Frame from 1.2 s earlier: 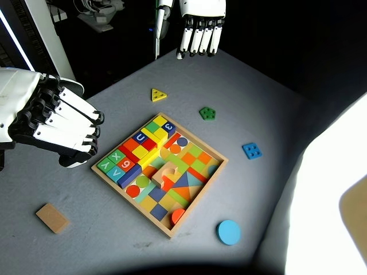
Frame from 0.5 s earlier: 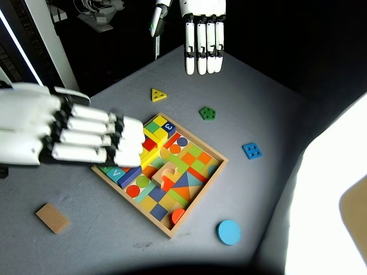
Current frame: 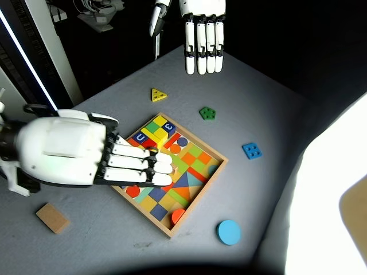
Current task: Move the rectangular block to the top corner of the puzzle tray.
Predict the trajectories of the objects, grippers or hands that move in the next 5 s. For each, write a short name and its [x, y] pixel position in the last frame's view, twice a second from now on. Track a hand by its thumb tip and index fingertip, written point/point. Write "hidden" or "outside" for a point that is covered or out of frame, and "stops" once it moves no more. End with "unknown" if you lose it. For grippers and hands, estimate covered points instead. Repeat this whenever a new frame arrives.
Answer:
wooden rectangular arch block: [165, 175] [165, 175] [165, 175] hidden hidden hidden hidden [174, 213] hidden hidden hidden
left robot hand: [131, 148]/[171, 159] [156, 157]/[187, 163] [160, 162]/[185, 166] [163, 164]/[190, 168] [164, 165]/[190, 169] [164, 172]/[191, 177] [167, 190]/[194, 198] [169, 204]/[196, 214] [168, 203]/[194, 212] stops

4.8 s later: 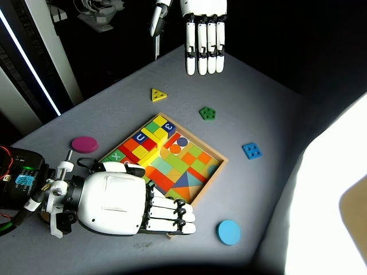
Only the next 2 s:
left robot hand: [165, 200]/[192, 209] [166, 202]/[193, 212] [161, 199]/[188, 211] [130, 176]/[155, 199] [98, 154]/[122, 187]
right robot hand: [152, 36]/[190, 74] [152, 36]/[190, 74] [152, 36]/[190, 74] [154, 36]/[187, 72] [156, 37]/[184, 70]

